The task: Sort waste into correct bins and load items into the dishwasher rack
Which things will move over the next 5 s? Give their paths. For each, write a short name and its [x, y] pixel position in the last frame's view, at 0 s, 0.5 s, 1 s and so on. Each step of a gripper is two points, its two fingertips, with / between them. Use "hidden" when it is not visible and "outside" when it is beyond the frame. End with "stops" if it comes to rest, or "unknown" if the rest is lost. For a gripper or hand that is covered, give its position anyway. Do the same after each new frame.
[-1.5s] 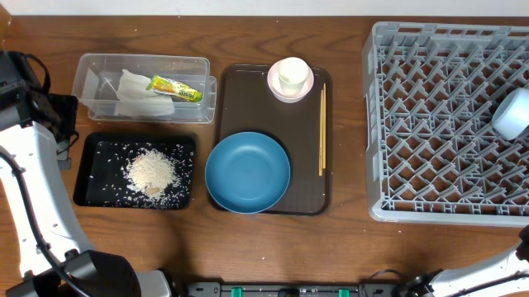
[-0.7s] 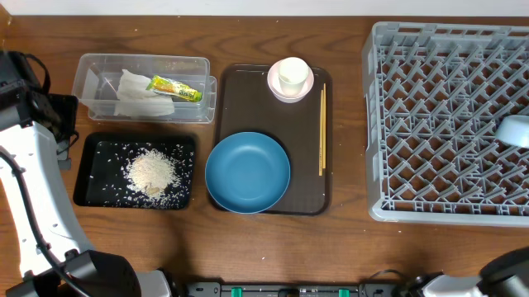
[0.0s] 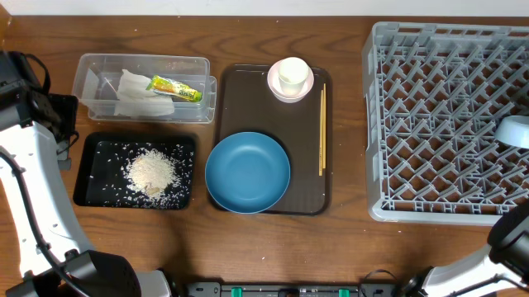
robot's right gripper: outside outside outside outside [524, 54]/[527, 62] [333, 67]/[357, 68] [274, 55]/[292, 48] [264, 79]/[280, 73] [273, 78]/[284, 73] [279, 82]/[279, 82] [320, 27]/[320, 27]

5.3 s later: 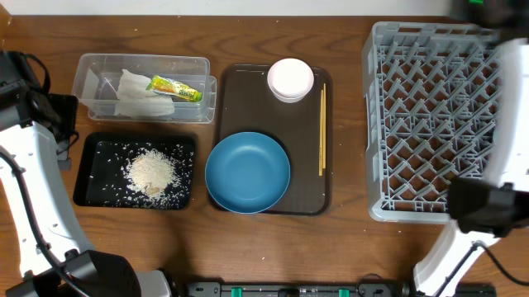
white cup: hidden [507, 45] [491, 54] [499, 62] [503, 69] [503, 84] [503, 92] stops
pink bowl: [290, 81] [290, 81] [290, 81] [290, 81] [290, 81] [290, 81] [290, 81] [290, 81] [290, 81] [290, 76] [313, 42]
robot's right gripper: [476, 3]/[476, 3] [517, 35]/[517, 35] [504, 43]/[504, 43] [508, 63]/[508, 63] [512, 80]/[512, 81] outside [468, 42]/[470, 43] [297, 40]/[322, 32] [250, 98]/[269, 86] [266, 95]/[267, 94] [320, 40]/[320, 40]

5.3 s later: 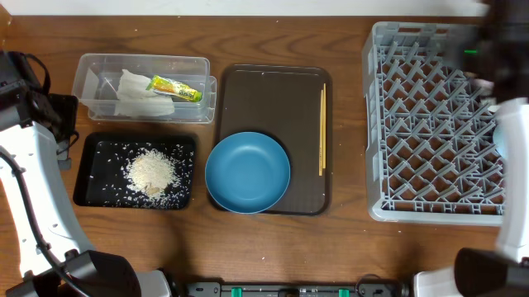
robot's right gripper: [475, 47]/[475, 47] outside outside outside outside outside outside outside outside outside outside

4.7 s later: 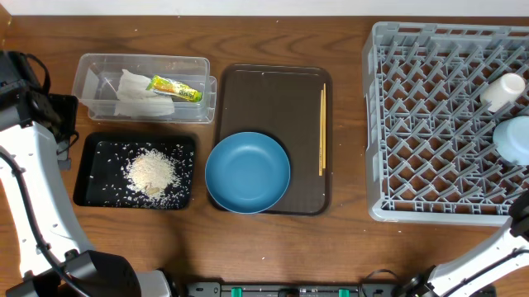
pink bowl: hidden hidden [487, 28] [460, 52] [456, 66] [451, 88] [451, 90] [451, 90] [451, 90] [451, 90] [449, 98]
robot's right gripper: outside outside [474, 29]/[474, 29] [447, 57]/[447, 57] [442, 72]/[442, 73] [469, 65]/[480, 75] [468, 31]/[477, 37] [453, 73]/[453, 73] [473, 70]/[473, 70] [467, 71]/[467, 71] [458, 98]/[458, 98]

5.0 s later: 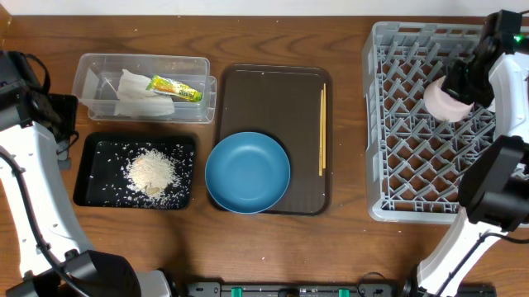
robot's right gripper: [458, 98]/[458, 98] [423, 48]/[447, 63] [308, 83]/[345, 78] [294, 106]/[321, 106] [302, 115]/[323, 115] [306, 113]/[326, 114] [301, 121]/[320, 121] [300, 120]/[319, 121] [303, 119]/[324, 119] [304, 124]/[321, 124] [314, 125]/[314, 125]

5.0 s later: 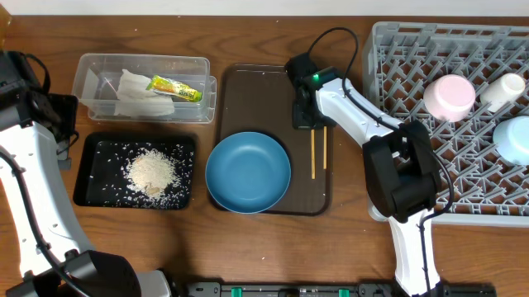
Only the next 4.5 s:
wooden chopstick: [312, 136] [340, 115] [368, 94] [387, 87] stops
wooden chopstick: [325, 126] [325, 126] [325, 126] [325, 126] [325, 126] [325, 126] [325, 126] [323, 128] [317, 130] [397, 67]
robot's right gripper: [314, 125]/[314, 125] [374, 52]/[374, 52] [406, 54]/[406, 54] [374, 69]/[404, 72] [360, 71]/[385, 75] [364, 70]/[370, 71] [306, 100]/[335, 98] [303, 122]/[329, 120] [317, 121]/[317, 121] [403, 50]/[403, 50]

